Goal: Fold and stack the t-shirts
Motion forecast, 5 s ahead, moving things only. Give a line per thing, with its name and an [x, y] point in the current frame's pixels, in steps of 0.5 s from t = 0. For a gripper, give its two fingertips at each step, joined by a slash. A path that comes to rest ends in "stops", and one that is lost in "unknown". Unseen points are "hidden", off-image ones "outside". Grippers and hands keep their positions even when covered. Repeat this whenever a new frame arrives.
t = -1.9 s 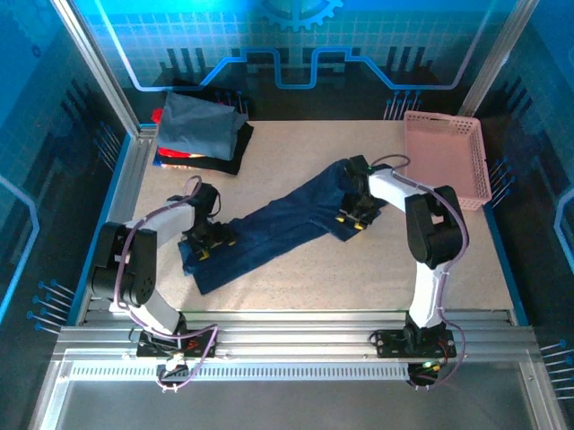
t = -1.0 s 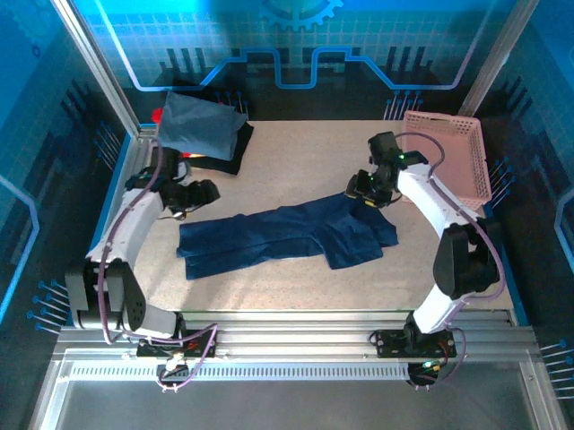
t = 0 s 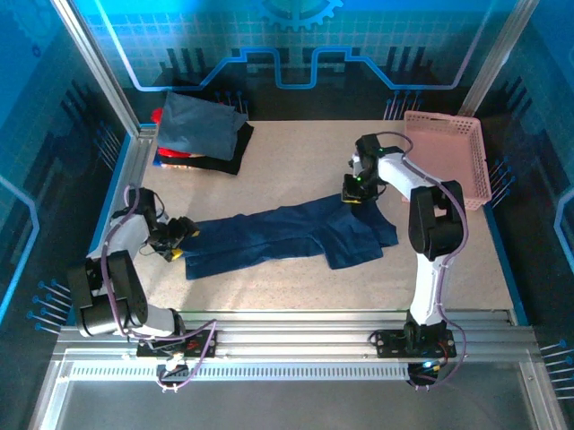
navy t-shirt with white cartoon print: [289, 233] [291, 231] [291, 229] [291, 229] [291, 229] [288, 226] [275, 214] [270, 209] [269, 209] [271, 205] [307, 208]
robot's left gripper: [181, 250]/[196, 234] [185, 257]/[198, 242] [185, 257]/[198, 242] [195, 251]/[210, 238] [207, 238]/[223, 225] [211, 252]/[226, 239] [206, 259]/[222, 244] [208, 267]/[224, 249] [219, 230]/[227, 226] [219, 250]/[227, 247] [276, 262]/[284, 259]
robot's right gripper: [346, 200]/[348, 200] [349, 188]/[349, 188] [350, 183]/[351, 183] [350, 184]/[361, 188] [369, 221]/[382, 225] [373, 223]/[385, 228] [345, 171]/[356, 176] [336, 139]/[349, 149] [307, 181]/[313, 183] [309, 188]/[313, 189] [335, 168]/[342, 172]

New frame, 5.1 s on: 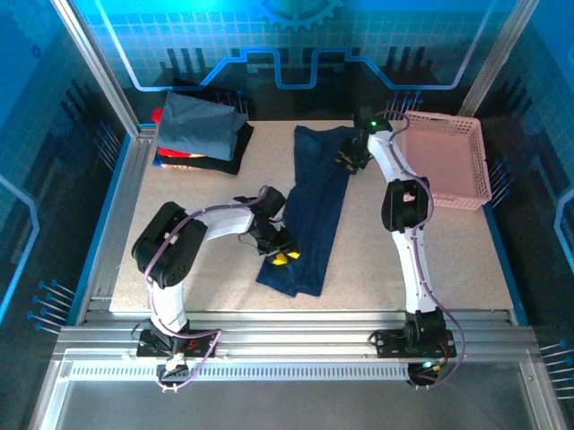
navy t-shirt with white cartoon print: [312, 209] [314, 208] [315, 208] [317, 208] [316, 211] [317, 206] [320, 191] [320, 188] [320, 185] stops
robot's left gripper: [286, 262]/[296, 257] [272, 242]/[287, 232] [264, 271]/[278, 264] [267, 273]/[277, 268] [274, 283]/[274, 283] [285, 258]/[285, 258] [292, 196]/[292, 196] [291, 188]/[293, 187] [277, 158]/[287, 146] [293, 199]/[294, 199] [302, 175]/[306, 172]
robot's right gripper: [338, 161]/[346, 167] [331, 180]/[347, 188] [320, 281]/[337, 289] [315, 283]/[327, 289] [327, 288]/[327, 289] [340, 280]/[340, 281] [347, 221]/[348, 221] [344, 200]/[346, 202] [348, 164]/[358, 174] [333, 206]/[333, 206] [329, 177]/[331, 179]

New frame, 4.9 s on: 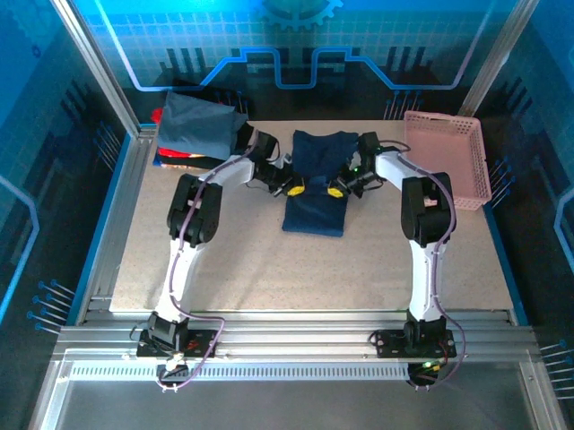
navy t-shirt with white cartoon print: [320, 183] [320, 183] [320, 183] [320, 183] [319, 188] [314, 216] [312, 223] [313, 217] [313, 210] stops
robot's left gripper: [301, 190]/[303, 189] [267, 147]/[277, 135] [270, 221]/[282, 208] [283, 227]/[292, 215] [293, 224]/[293, 224] [278, 255]/[278, 255] [290, 221]/[290, 221] [294, 193]/[294, 193] [283, 183]/[290, 174] [268, 164]/[285, 148] [270, 214]/[286, 202]
robot's right gripper: [329, 192]/[330, 192] [342, 159]/[355, 170] [338, 231]/[351, 244] [331, 225]/[341, 239] [331, 225]/[332, 226] [325, 266]/[326, 266] [340, 238]/[340, 239] [341, 204]/[342, 205] [343, 188]/[351, 197] [344, 171]/[361, 182] [323, 204]/[329, 207]

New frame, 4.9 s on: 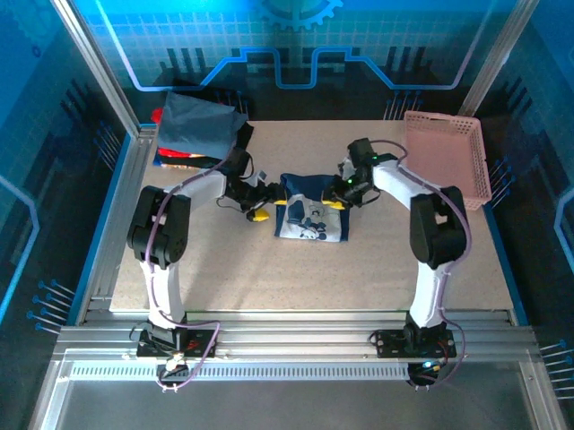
navy t-shirt with white cartoon print: [313, 208] [315, 208] [316, 200] [311, 188] [271, 142] [247, 118] [233, 111] [218, 105] [206, 101] [202, 112] [200, 117]
robot's left gripper: [269, 215]/[285, 203] [275, 212]/[292, 200] [292, 207]/[296, 205] [291, 163]/[292, 163] [260, 118]/[261, 118] [244, 106]/[245, 106] [225, 100]/[226, 100] [208, 92]/[209, 92] [191, 89]/[192, 89] [152, 116]/[168, 103] [123, 101]/[142, 81]
robot's right gripper: [324, 201]/[330, 205] [325, 209]/[333, 214] [320, 176]/[338, 185] [340, 177]/[361, 188] [341, 174]/[362, 185] [335, 169]/[356, 180] [332, 167]/[353, 179] [326, 167]/[347, 179] [320, 166]/[341, 179] [308, 158]/[329, 171] [346, 158]/[368, 171]

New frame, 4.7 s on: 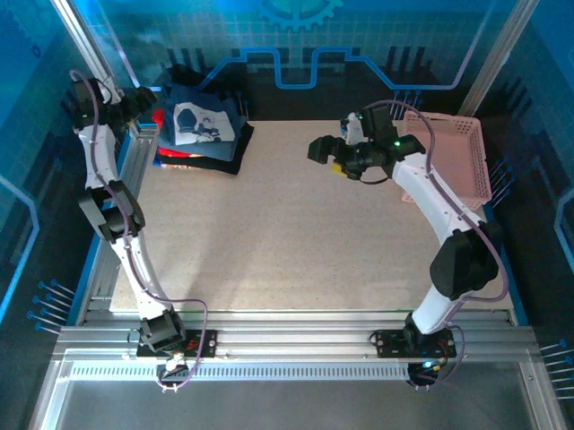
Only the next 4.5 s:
robot's left gripper: [135, 114]/[153, 97] [153, 89]/[172, 74] [200, 121]/[201, 120] [182, 126]/[184, 120] [160, 151]/[166, 135] [180, 198]/[206, 188] [181, 192]/[211, 190] [180, 199]/[210, 197] [184, 205]/[213, 203] [184, 204]/[213, 202]
robot's right gripper: [309, 157]/[331, 168] [359, 164]/[381, 177] [358, 178]/[379, 191] [357, 179]/[377, 193] [363, 176]/[386, 188] [398, 220]/[430, 228] [393, 213]/[426, 215] [382, 206]/[414, 205] [376, 202]/[407, 200] [376, 202]/[407, 200]

